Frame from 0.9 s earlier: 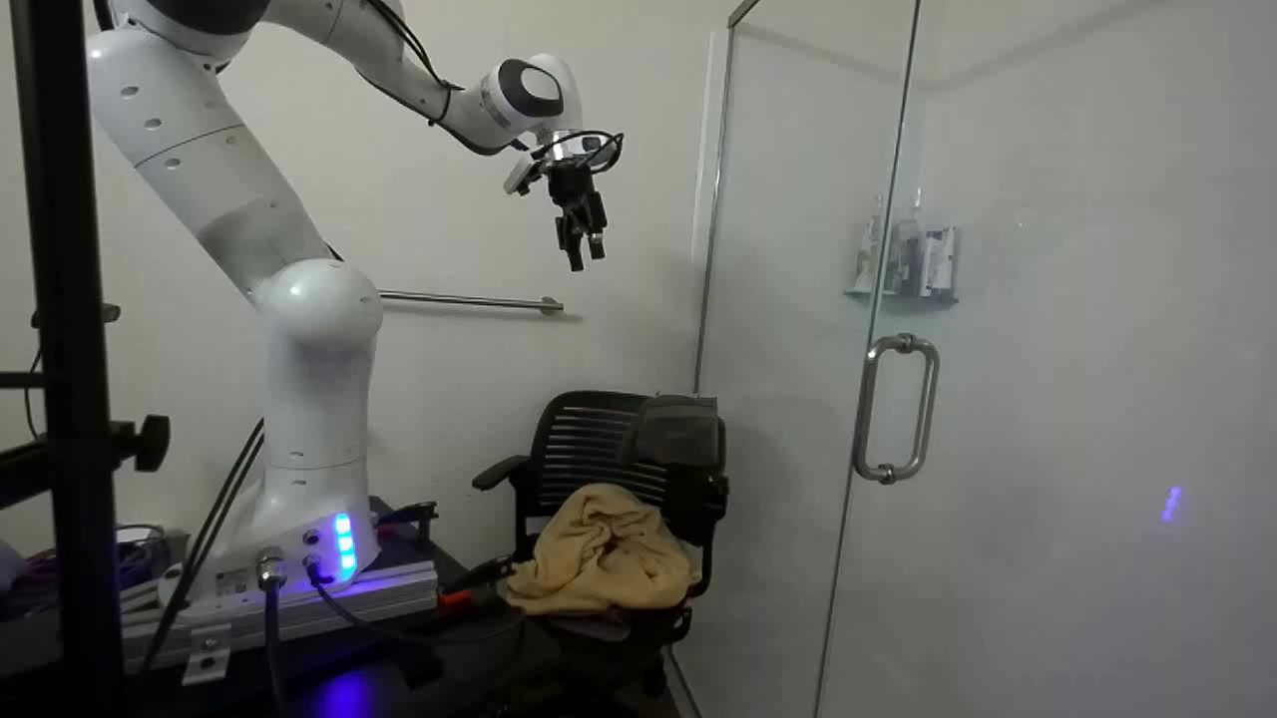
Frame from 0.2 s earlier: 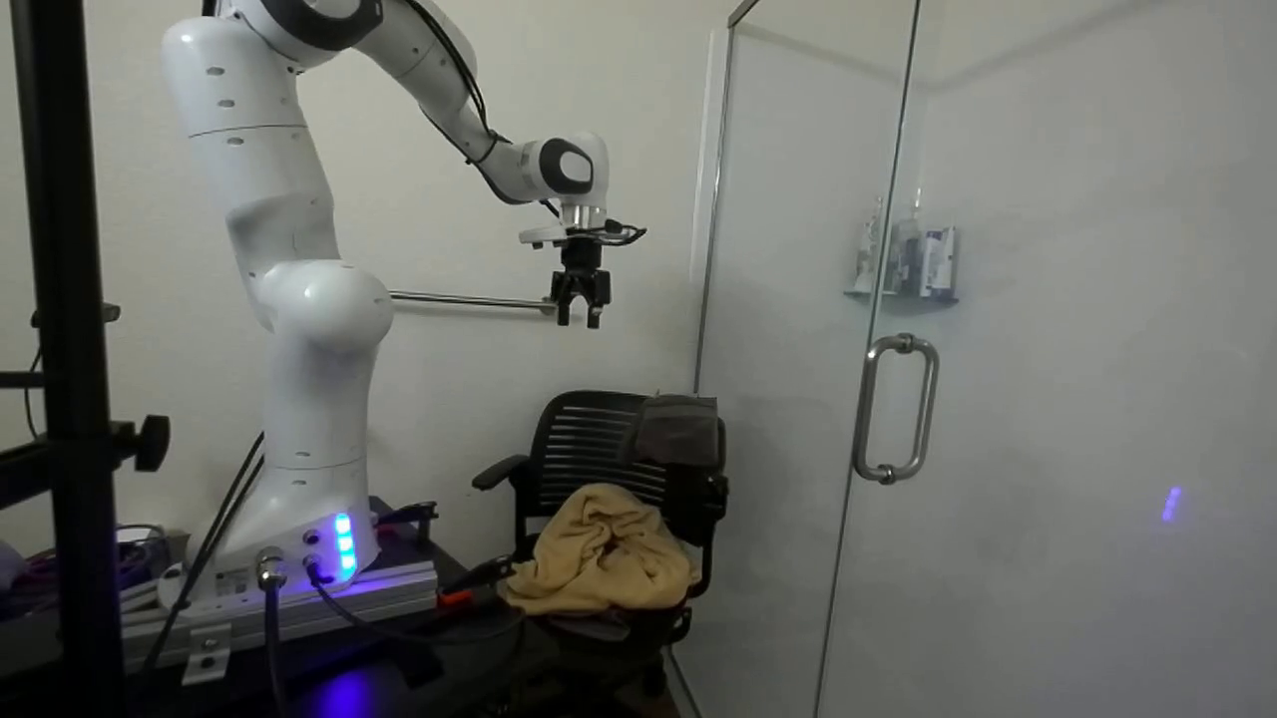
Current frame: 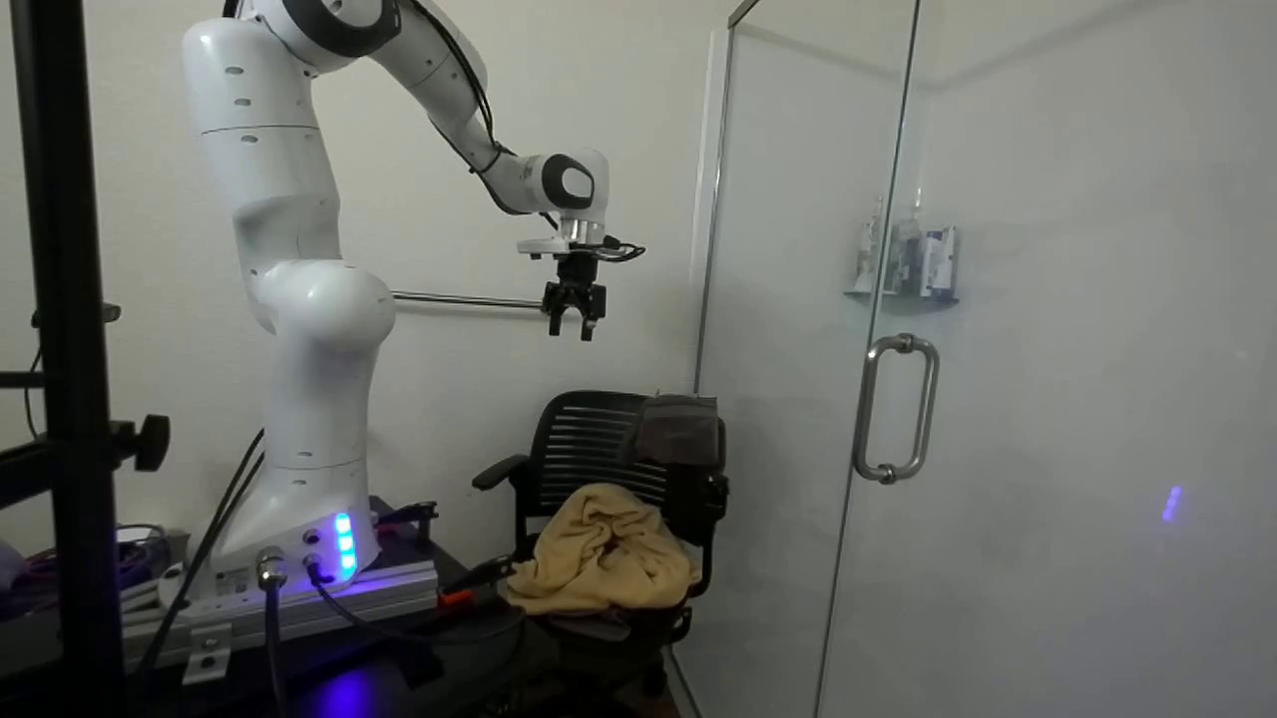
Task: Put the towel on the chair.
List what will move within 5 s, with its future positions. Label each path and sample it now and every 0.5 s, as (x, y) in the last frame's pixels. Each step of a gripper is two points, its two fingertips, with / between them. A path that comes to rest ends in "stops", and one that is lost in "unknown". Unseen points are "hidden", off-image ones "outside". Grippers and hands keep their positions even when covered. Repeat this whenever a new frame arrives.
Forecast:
gripper: (587, 340)/(556, 336) (585, 334)/(554, 330) (578, 410)/(548, 392) (623, 427)/(590, 414) (637, 425)/(605, 413) (651, 430)/(620, 431) (660, 436)/(630, 446) (664, 440)/(634, 451) (670, 438)/(640, 451) (668, 446)/(649, 455) (662, 451)/(659, 453)

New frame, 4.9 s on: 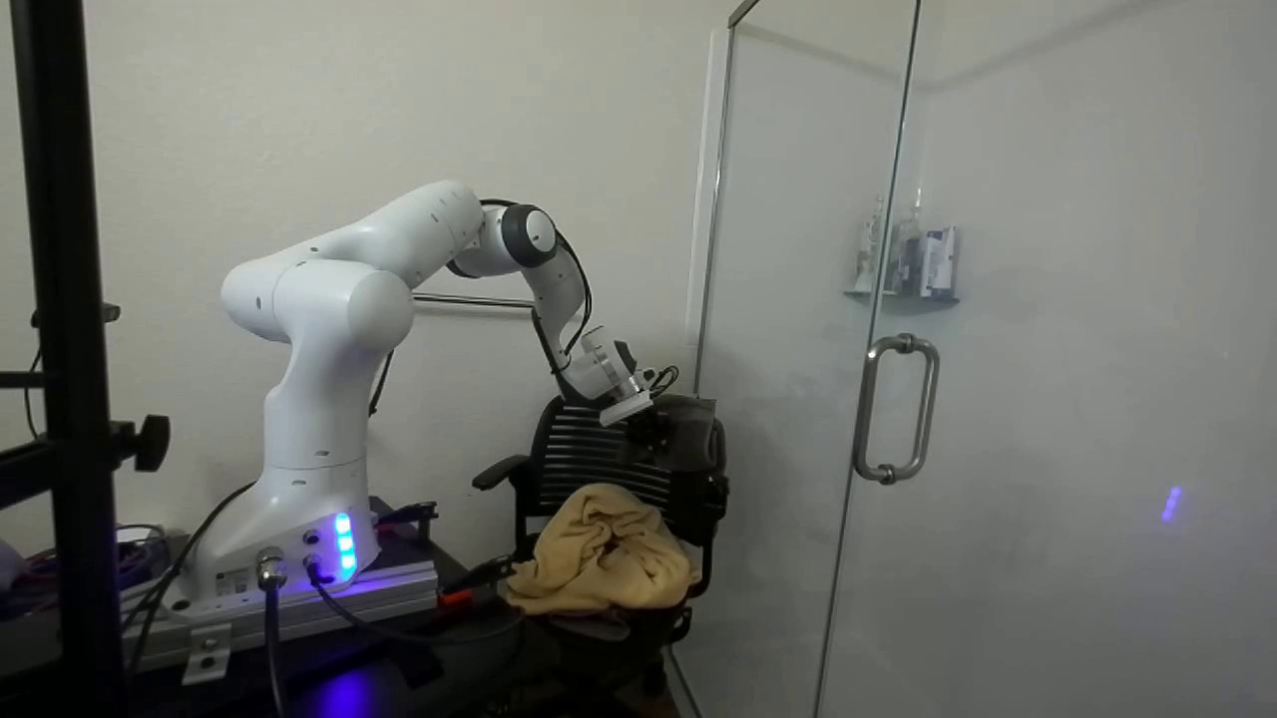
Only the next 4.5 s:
dark grey towel: (674, 433) (669, 430) (651, 409) (613, 358) (574, 307) (574, 311) (601, 350) (607, 404) (592, 474) (576, 544)
gripper: (664, 451)/(658, 453) (654, 453)/(652, 454) (642, 401)/(640, 401) (625, 310)/(624, 311) (571, 212)/(571, 213) (548, 178)/(547, 180) (583, 254)/(583, 255) (602, 311)/(601, 311) (597, 410)/(595, 408) (607, 483)/(594, 472)

